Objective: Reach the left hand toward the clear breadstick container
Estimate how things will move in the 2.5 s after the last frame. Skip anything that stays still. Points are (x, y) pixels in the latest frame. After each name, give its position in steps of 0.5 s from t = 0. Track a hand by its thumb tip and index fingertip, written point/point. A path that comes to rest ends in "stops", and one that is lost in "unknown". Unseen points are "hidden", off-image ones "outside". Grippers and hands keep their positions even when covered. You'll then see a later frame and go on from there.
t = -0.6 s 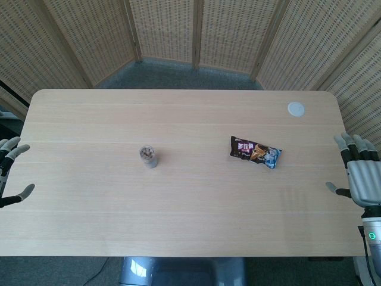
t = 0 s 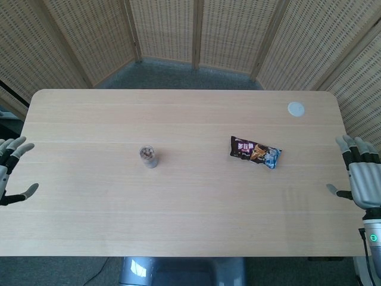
left hand: (37, 184)/(34, 145) (55, 180)/(52, 141) (104, 169)/(103, 133) (138, 165)/(137, 134) (153, 165)/(155, 141) (154, 153)/(155, 141)
right hand: (327, 185)/(337, 138) (328, 185)/(338, 138) (339, 188)/(353, 140) (352, 191)/(371, 142) (360, 193)/(380, 144) (361, 195)/(380, 146)

